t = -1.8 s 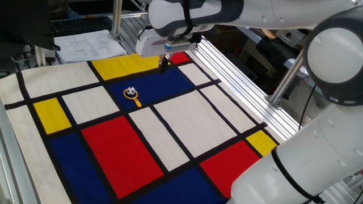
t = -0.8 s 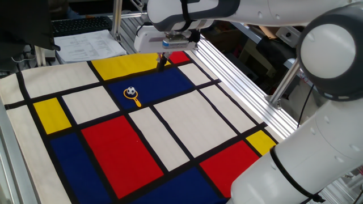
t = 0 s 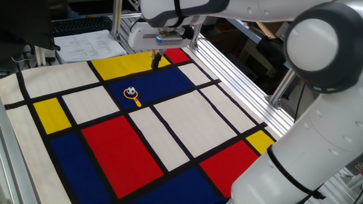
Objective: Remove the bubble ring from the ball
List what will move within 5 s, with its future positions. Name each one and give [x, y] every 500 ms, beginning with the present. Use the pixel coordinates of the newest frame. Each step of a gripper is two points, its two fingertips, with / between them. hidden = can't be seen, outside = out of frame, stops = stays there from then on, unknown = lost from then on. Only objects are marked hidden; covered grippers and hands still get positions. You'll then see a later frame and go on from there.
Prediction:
gripper: [156, 68]/[156, 68] [151, 68]/[151, 68] [151, 68]/[151, 68] [151, 68]/[151, 68] [151, 68]/[151, 68] [151, 68]/[151, 68] [146, 71]/[146, 71] [143, 76]/[143, 76] [142, 80]/[142, 80] [141, 88]/[141, 88] [141, 93]/[141, 93]

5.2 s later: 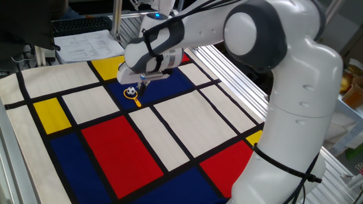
gripper: [140, 95]/[140, 95] [138, 97]/[138, 97] [138, 97]/[138, 97] [138, 97]/[138, 97] [138, 98]/[138, 98] [137, 100]/[137, 100] [137, 100]/[137, 100] [137, 100]/[137, 100] [137, 100]/[137, 100] [146, 98]/[128, 102] [146, 100]/[128, 103]

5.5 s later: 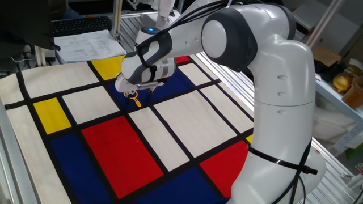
yellow bubble ring: [133, 97] [133, 97] [133, 97] [133, 97] [133, 97] [134, 97] [134, 97] [133, 96] [132, 95] [133, 92] [136, 85]
gripper: [146, 100]/[128, 103] [146, 100]/[129, 104] [146, 100]/[129, 105] [146, 100]/[129, 105] [146, 100]/[129, 105] [146, 100]/[129, 105] [146, 100]/[129, 105] [138, 102]/[137, 102] [136, 101]/[134, 101] [137, 98]/[136, 98] [141, 90]/[140, 91]

